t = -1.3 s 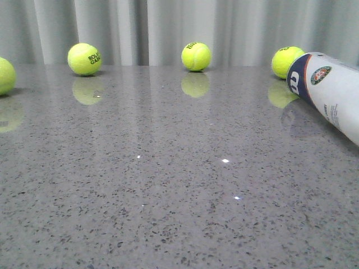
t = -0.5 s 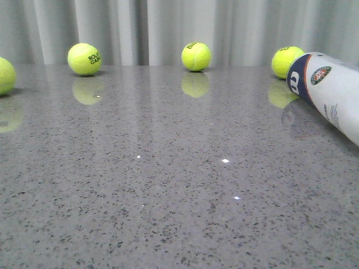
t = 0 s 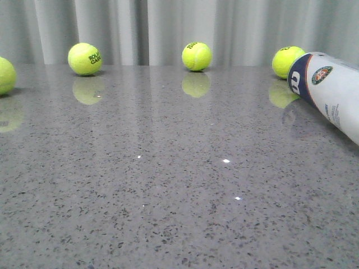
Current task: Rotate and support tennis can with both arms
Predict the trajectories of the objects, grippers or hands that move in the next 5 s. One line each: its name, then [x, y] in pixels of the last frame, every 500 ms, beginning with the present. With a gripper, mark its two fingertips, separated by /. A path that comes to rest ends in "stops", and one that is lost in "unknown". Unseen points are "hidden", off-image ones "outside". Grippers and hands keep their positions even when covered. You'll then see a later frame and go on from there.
white Wilson tennis can: [346, 94] [346, 94] [346, 94] [346, 94] [320, 80] [294, 66] [255, 60] [194, 85] [186, 97] stops
robot's right gripper: outside outside outside outside outside outside [279, 83]/[302, 86] [229, 119]/[232, 106] [229, 134]/[223, 117] [229, 137]/[222, 116] [237, 114]/[229, 93]

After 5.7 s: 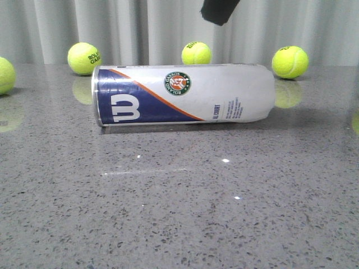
white Wilson tennis can: [183, 95] [183, 95] [183, 95] [183, 95] [183, 95] [183, 95] [183, 95] [183, 95] [184, 95] [185, 94] [184, 76]
robot's left gripper: outside outside outside outside outside outside outside outside/[38, 42] [103, 85]/[124, 47] [169, 98]/[187, 58] [185, 74]/[188, 65]
robot's right gripper: [251, 57]/[251, 57] [289, 36]/[289, 36] outside outside outside stops

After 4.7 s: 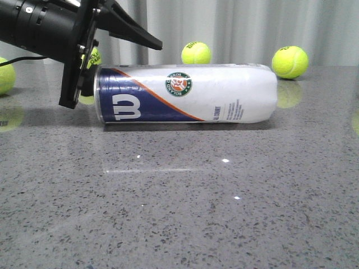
white Wilson tennis can: [186, 94] [183, 64] [162, 39] [116, 21] [92, 27] [83, 36] [83, 34] [79, 35] [73, 36] [69, 36] [70, 36]
robot's left gripper: [176, 97]/[190, 64] [187, 64]/[189, 60] outside outside outside outside outside outside outside outside outside

